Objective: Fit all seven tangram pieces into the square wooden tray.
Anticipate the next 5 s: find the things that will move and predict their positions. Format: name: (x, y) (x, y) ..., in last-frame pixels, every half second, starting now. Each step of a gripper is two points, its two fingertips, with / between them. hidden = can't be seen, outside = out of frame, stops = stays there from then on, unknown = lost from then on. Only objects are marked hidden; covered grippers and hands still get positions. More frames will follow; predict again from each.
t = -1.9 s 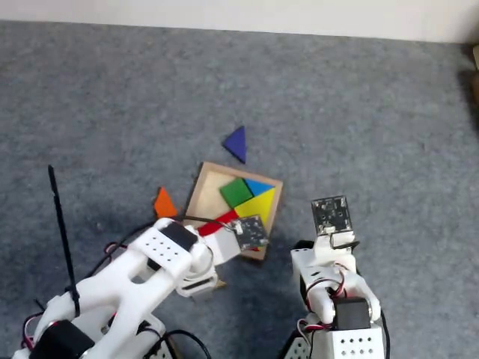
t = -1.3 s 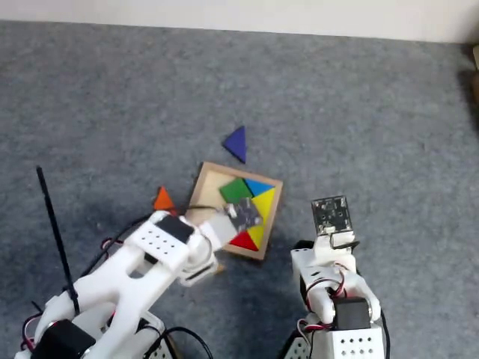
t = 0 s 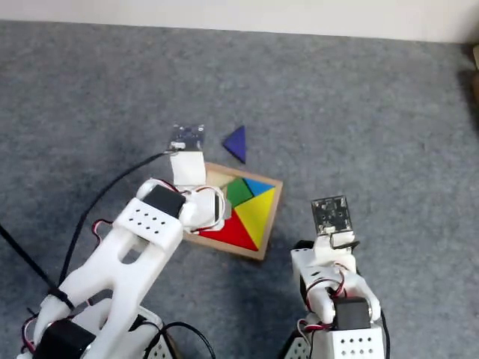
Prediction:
small tan triangle: hidden hidden hidden hidden (200, 214) (212, 218) (214, 215) hidden hidden hidden hidden
left gripper: (201, 218)/(219, 218) (201, 215)/(247, 203) (197, 214)/(232, 206) (193, 213)/(217, 210) (192, 213)/(207, 214) (206, 216)/(220, 218) (212, 210)/(226, 213) (228, 205)/(242, 209) (234, 209)/(248, 214) (231, 212)/(244, 216) (228, 215)/(241, 218)

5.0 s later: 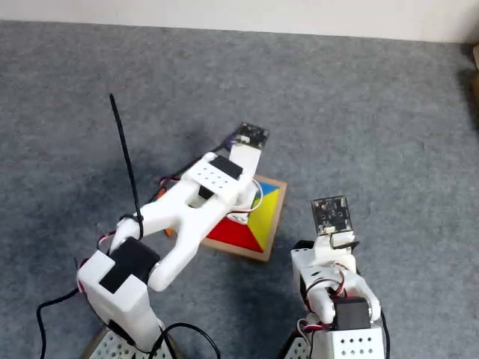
left gripper: (228, 215)/(241, 218) (226, 207)/(238, 210) (223, 200)/(234, 202) (223, 195)/(233, 197) (231, 202)/(240, 204) (233, 207)/(242, 210) (232, 212)/(241, 214) (234, 204)/(243, 206) (230, 196)/(239, 197) (225, 193)/(234, 195) (228, 203)/(237, 205)

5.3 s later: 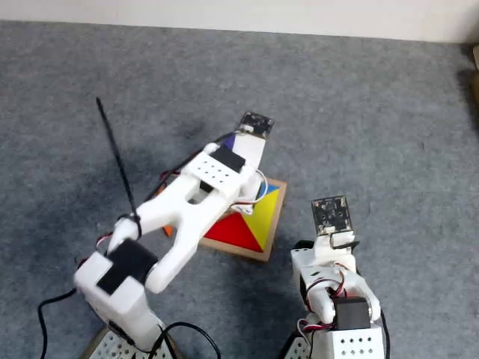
orange parallelogram: (165, 211) (165, 211) (165, 211) (165, 211) (165, 211) (165, 211) (169, 211) (169, 205) (182, 195) (212, 201) (212, 201)
left gripper: (232, 207)/(241, 210) (209, 200)/(218, 203) (196, 201)/(206, 203) (183, 201)/(194, 203) (167, 202)/(188, 204) (152, 208)/(188, 210) (155, 209)/(187, 213) (158, 198)/(182, 202) (173, 188)/(196, 193) (204, 193)/(226, 200) (207, 185)/(241, 192)

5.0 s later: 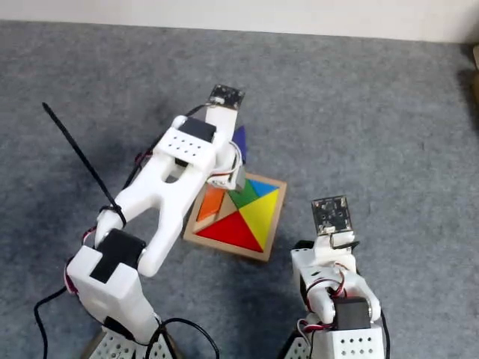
orange parallelogram: (212, 201) (210, 203) (209, 209) stops
left gripper: (207, 185)/(241, 192) (207, 199)/(219, 203) (199, 210)/(211, 214) (179, 217)/(195, 221) (141, 224)/(172, 224) (125, 234)/(155, 226) stops
right gripper: (317, 247)/(301, 246) (317, 247)/(301, 246) (317, 247)/(301, 246) (317, 247)/(301, 246) (317, 247)/(301, 246) (318, 248)/(301, 247) (316, 246)/(299, 245) (297, 214)/(277, 215) (278, 181)/(255, 184) (262, 165)/(237, 168) (246, 153)/(219, 156)

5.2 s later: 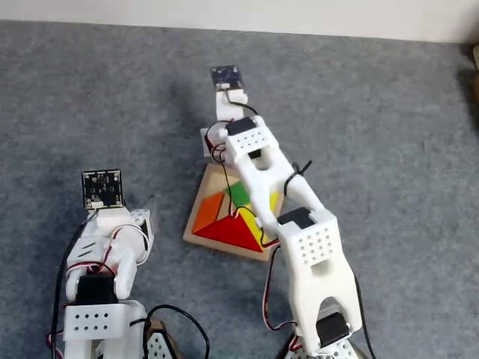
purple triangle: hidden hidden hidden hidden hidden (234, 162) (220, 182) stops
right gripper: (240, 148)/(213, 151) (241, 148)/(214, 151) (242, 147)/(215, 150) (246, 146)/(223, 148) (246, 149)/(226, 151) (240, 158)/(220, 162) (227, 176)/(207, 180) (227, 179)/(207, 178) (227, 179)/(207, 171) (232, 176)/(210, 170) (241, 163)/(224, 162)

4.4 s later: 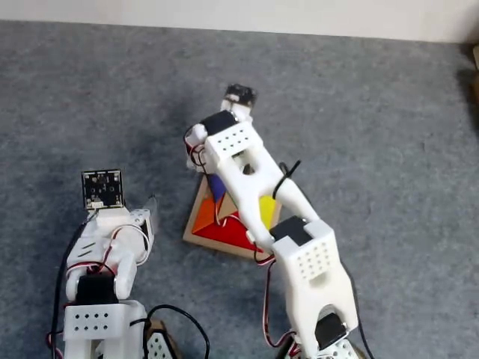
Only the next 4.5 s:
small tan triangle: (226, 207) (226, 207) (226, 207) (226, 207) (226, 210) (226, 214) (227, 218) stops
orange parallelogram: (208, 212) (208, 212) (208, 212) (208, 212) (208, 216) (208, 220) (208, 224) stops
purple triangle: (221, 182) (221, 181) (222, 181) (222, 181) (220, 186) (219, 192) (217, 198) (218, 198) (218, 196) (219, 194)
square wooden tray: (237, 212) (237, 212) (237, 212) (237, 212) (237, 215) (237, 219) (237, 224) stops
large red triangle: (232, 232) (232, 232) (232, 232) (232, 232) (232, 235) (232, 239) (231, 243) stops
large yellow triangle: (260, 216) (260, 216) (260, 216) (260, 216) (261, 220) (261, 224) (261, 228) stops
green square: hidden (242, 194) (242, 194) (242, 194) (243, 197) (243, 201) (244, 205) stops
right gripper: (230, 178)/(207, 171) (239, 166)/(221, 163) (243, 161)/(227, 160) (243, 161)/(227, 161) (242, 167)/(226, 167) (240, 174)/(225, 174) (238, 181)/(225, 181) (236, 181)/(223, 182) (235, 180)/(221, 181) (233, 179)/(220, 180)

